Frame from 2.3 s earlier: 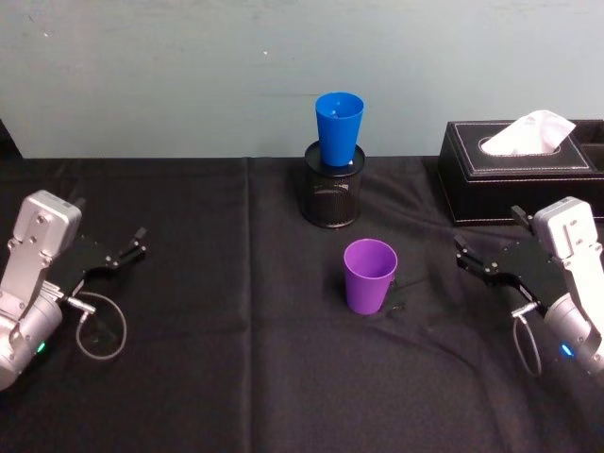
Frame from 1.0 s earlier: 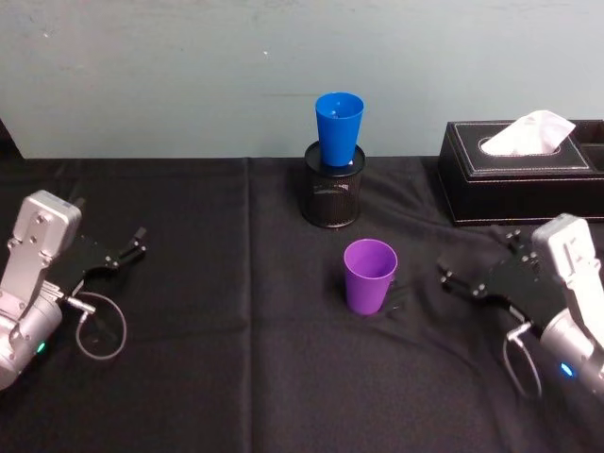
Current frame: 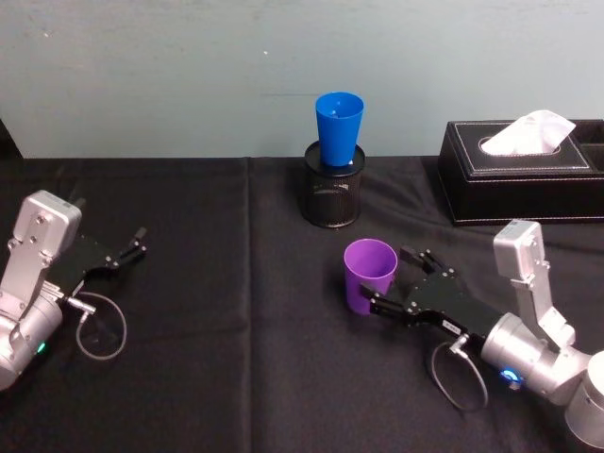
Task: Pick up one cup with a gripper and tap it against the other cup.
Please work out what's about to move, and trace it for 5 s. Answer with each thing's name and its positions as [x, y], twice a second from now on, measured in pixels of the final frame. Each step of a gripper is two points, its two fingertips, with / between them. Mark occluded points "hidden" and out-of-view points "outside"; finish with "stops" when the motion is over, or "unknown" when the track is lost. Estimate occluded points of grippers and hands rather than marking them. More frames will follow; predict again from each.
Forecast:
purple cup: [369, 275] [369, 274] [369, 266] [375, 242] [383, 217] stops
robot's right gripper: [364, 286]/[403, 252] [341, 279]/[379, 247] [340, 268]/[371, 244] [349, 225]/[381, 203] [353, 209]/[387, 187] stops

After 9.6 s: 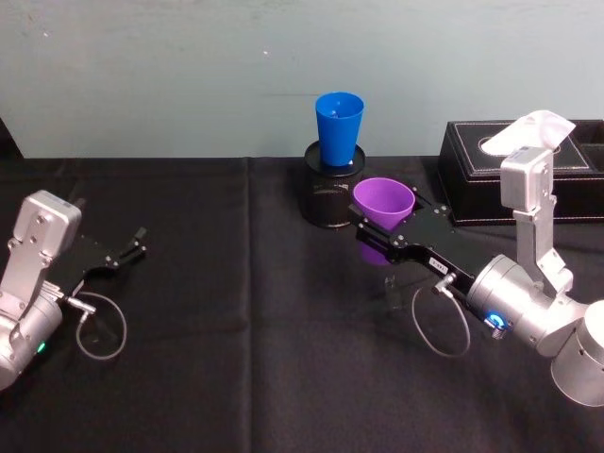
purple cup: [382, 219] [382, 219] [382, 219] [382, 219] [375, 210] [357, 184] [351, 165] [350, 158] stops
robot's right gripper: [352, 211]/[386, 188] [352, 211]/[386, 188] [352, 211]/[386, 188] [352, 211]/[386, 188] [350, 205]/[384, 184] [325, 174]/[358, 157] [324, 150]/[358, 136] [324, 144]/[359, 132] [322, 141]/[358, 129] stops

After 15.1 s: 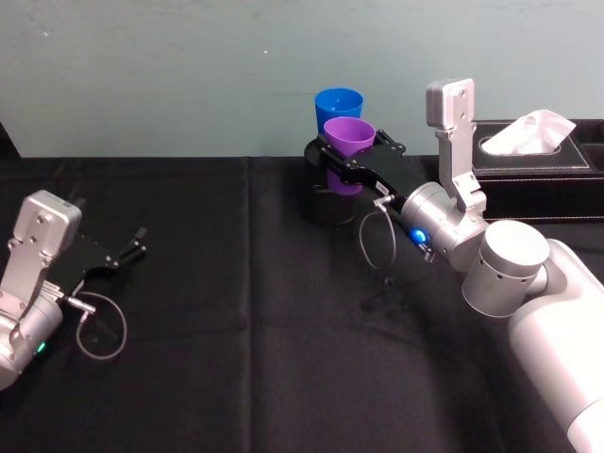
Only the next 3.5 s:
purple cup: [347, 154] [354, 188] [361, 223] [367, 258] [368, 265] [369, 272] stops
robot's right gripper: [321, 140]/[357, 129] [330, 147]/[366, 135] [342, 197]/[380, 182] [339, 248]/[375, 230] [338, 258]/[377, 240] [348, 229]/[402, 208] [435, 221]/[494, 210] [438, 229]/[496, 219]

